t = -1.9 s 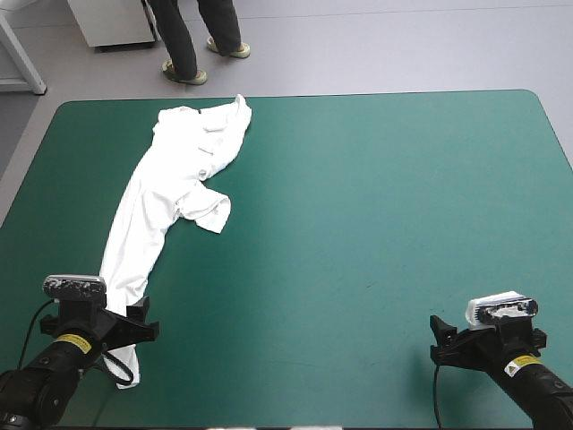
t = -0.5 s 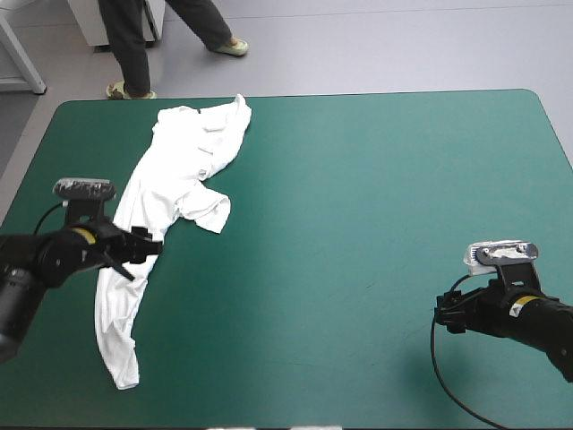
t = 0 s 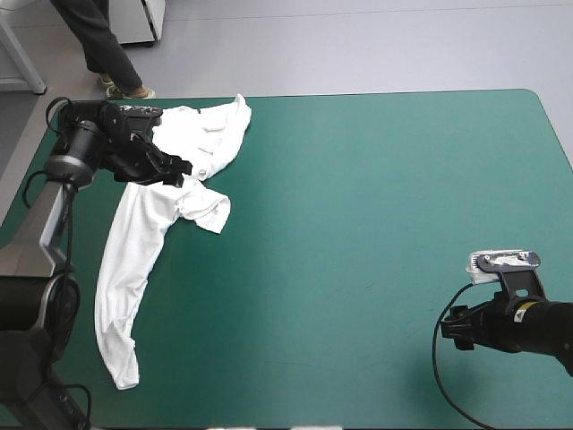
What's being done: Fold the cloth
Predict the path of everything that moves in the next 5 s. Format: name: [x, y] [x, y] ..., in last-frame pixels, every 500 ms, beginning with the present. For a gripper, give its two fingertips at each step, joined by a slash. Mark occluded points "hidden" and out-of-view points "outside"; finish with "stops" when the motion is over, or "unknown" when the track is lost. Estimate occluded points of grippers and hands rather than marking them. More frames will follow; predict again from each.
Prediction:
white T-shirt: [165, 206] [166, 205] [184, 187] [287, 206] [375, 252] stops
left gripper: [137, 182]/[178, 184] [146, 186]/[178, 187] [192, 173]/[199, 173] [318, 216]/[323, 220] [389, 277]/[393, 283] [329, 228]/[344, 240] [269, 181]/[293, 201] [182, 249]/[207, 272] [187, 259]/[207, 282] [195, 259]/[206, 269] [201, 255]/[204, 260]
right gripper: [450, 327]/[497, 316] [453, 329]/[500, 318] [462, 313]/[511, 305] [477, 298]/[529, 292] [486, 297]/[538, 291] [483, 297]/[535, 292] [480, 298]/[532, 292] [455, 303]/[506, 296] [459, 302]/[510, 295] [432, 297]/[479, 286] [393, 316]/[431, 303]

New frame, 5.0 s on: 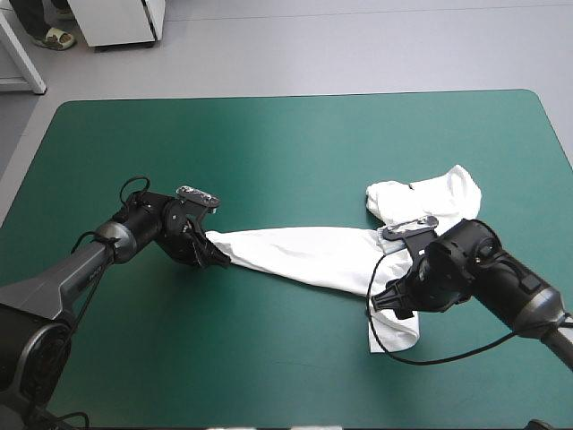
white T-shirt: [375, 252] [375, 252] [372, 231] [372, 174] [310, 159] [276, 194] [272, 235] [273, 242] stops
left gripper: [201, 255]/[204, 260] [201, 255]/[204, 260] [205, 193]/[208, 198] [103, 60]/[108, 65] [32, 28]/[34, 32] [66, 58]/[70, 61] [132, 115]/[137, 118] [133, 145]/[148, 148] [114, 165]/[144, 169] [102, 191]/[142, 195] [101, 225]/[141, 228]
right gripper: [394, 314]/[432, 300] [387, 343]/[418, 333] [407, 260]/[413, 258] [523, 124]/[530, 121] [558, 54]/[560, 51] [467, 52]/[471, 50] [376, 104]/[382, 102] [375, 143]/[390, 139] [394, 173]/[424, 166] [401, 215]/[439, 207] [392, 271]/[427, 266]

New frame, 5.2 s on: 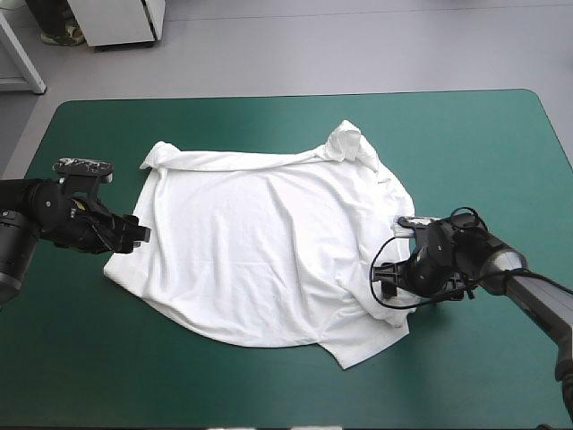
white T-shirt: [273, 242] [273, 242] [310, 234] [371, 240] [436, 251] stops
left gripper: [100, 240]/[141, 242] [99, 232]/[141, 230] [107, 222]/[146, 222] [114, 220]/[153, 221] [121, 220]/[160, 221] [132, 215]/[171, 221] [181, 210]/[214, 223] [233, 187]/[261, 200] [260, 202]/[287, 214] [271, 206]/[280, 210] [273, 206]/[278, 209]
right gripper: [388, 295]/[422, 291] [393, 289]/[402, 288] [453, 242]/[458, 241] outside outside [488, 197]/[533, 193] [384, 288]/[425, 274] [358, 333]/[396, 312] [359, 350]/[396, 328] [341, 355]/[374, 333] [315, 353]/[343, 334]

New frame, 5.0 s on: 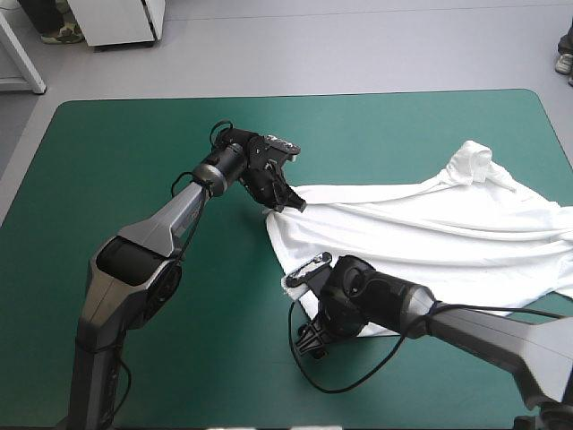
white T-shirt: [436, 251] [435, 248] [420, 201] [289, 125] [272, 151] [293, 208] [305, 220] [304, 228] stops
left gripper: [273, 206]/[278, 209] [272, 201]/[276, 204] [246, 106]/[251, 109] [105, 11]/[112, 15] outside [168, 56]/[174, 60] [235, 92]/[245, 95] [205, 92]/[235, 96] [188, 141]/[219, 146] [173, 197]/[203, 203] [159, 253]/[187, 260]
right gripper: [315, 353]/[343, 334] [323, 330]/[328, 326] [367, 232]/[373, 229] [468, 18]/[475, 14] [467, 3]/[475, 2] [378, 42]/[384, 40] [374, 78]/[385, 77] [375, 99]/[409, 97] [390, 159]/[430, 155] [408, 225]/[449, 218] [426, 292]/[468, 281]

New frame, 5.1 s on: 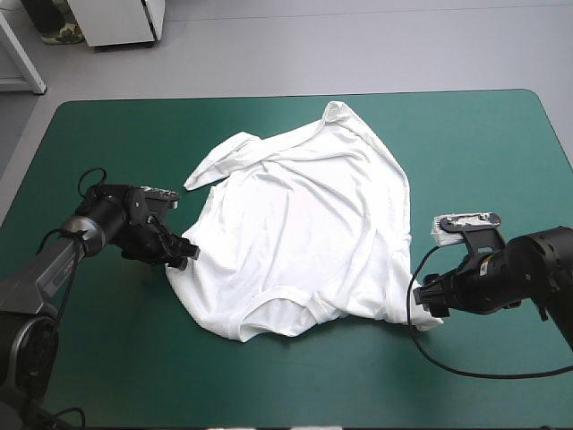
white T-shirt: [303, 228] [303, 228] [303, 228] [301, 215] [296, 181] [297, 161] [311, 148] [292, 202] [298, 199] [303, 214] [304, 216]
left gripper: [157, 260]/[184, 267] [170, 260]/[185, 265] [181, 261]/[185, 263] [172, 236]/[176, 239] [147, 172]/[152, 176] outside outside [71, 42]/[78, 46] [167, 70]/[173, 73] [180, 96]/[199, 98] [163, 118]/[196, 120]
right gripper: [428, 300]/[471, 289] [421, 302]/[462, 294] [408, 310]/[444, 303] [406, 283]/[433, 278] [432, 197]/[442, 194] [506, 101]/[511, 98] [570, 26]/[570, 23] [457, 48]/[464, 45] [388, 75]/[393, 73] [382, 103]/[403, 100] [399, 131]/[438, 125]

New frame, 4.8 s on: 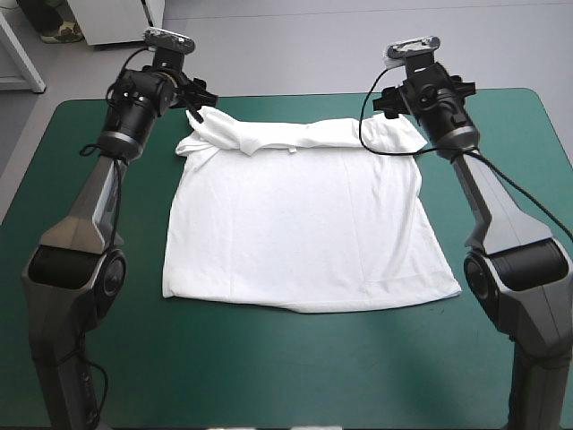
white T-shirt: [304, 216] [304, 216] [304, 216] [304, 216] [304, 216] [304, 216] [303, 201] [292, 149] [281, 163] [287, 156] [297, 85]
left gripper: [170, 93]/[205, 95] [151, 157]/[181, 159] [137, 253]/[167, 260] [151, 283]/[180, 287] [170, 284]/[180, 287] [176, 284]/[182, 287] [176, 242]/[182, 245] [52, 71]/[58, 75] outside [87, 0]/[93, 0] [110, 0]/[116, 0]
right gripper: [389, 107]/[428, 103] [417, 167]/[455, 160] [436, 251]/[474, 242] [438, 279]/[477, 272] [427, 283]/[463, 277] [437, 283]/[447, 281] [438, 241]/[443, 239] outside outside outside outside

